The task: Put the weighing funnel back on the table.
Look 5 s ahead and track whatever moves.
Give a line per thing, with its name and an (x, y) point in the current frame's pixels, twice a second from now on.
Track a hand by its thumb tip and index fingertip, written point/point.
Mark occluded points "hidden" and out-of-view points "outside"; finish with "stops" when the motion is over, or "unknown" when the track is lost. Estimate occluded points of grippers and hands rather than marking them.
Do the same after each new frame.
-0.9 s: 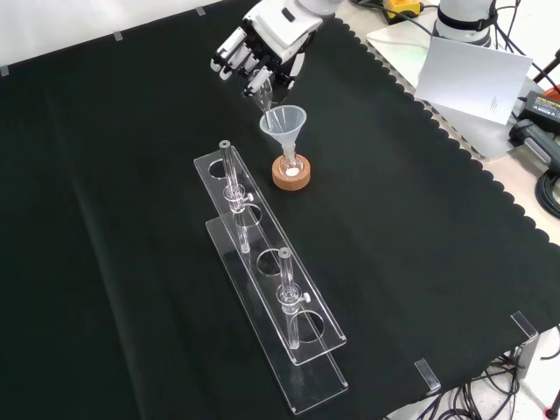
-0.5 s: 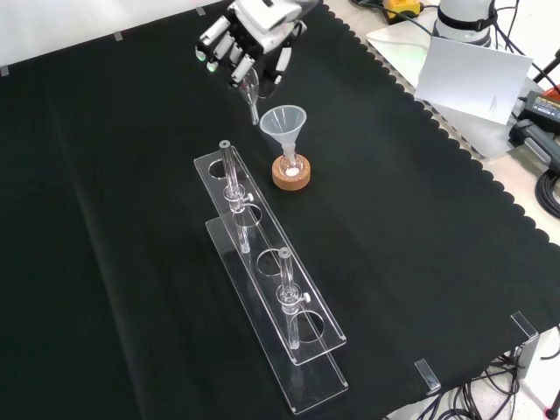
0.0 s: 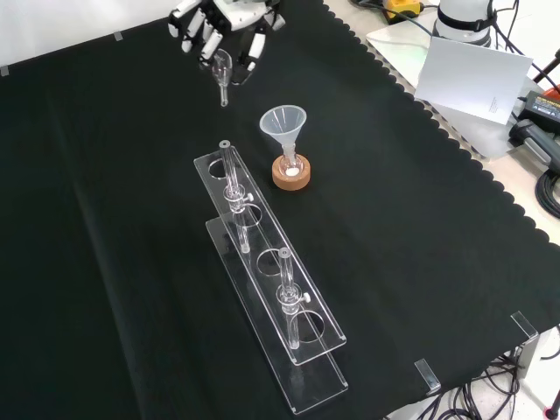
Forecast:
glass weighing funnel: (222, 73) (199, 70) (185, 75) (176, 90) (178, 103) (180, 112) (183, 122) (185, 127) stops
white robot hand: (236, 82)/(204, 66) (213, 81)/(181, 64) (198, 86)/(167, 68) (190, 100)/(159, 83) (192, 112)/(161, 95) (194, 121)/(165, 106) (195, 130)/(168, 117) (199, 133)/(169, 125) (204, 130)/(167, 128) (207, 119)/(155, 114) (209, 110)/(145, 103)

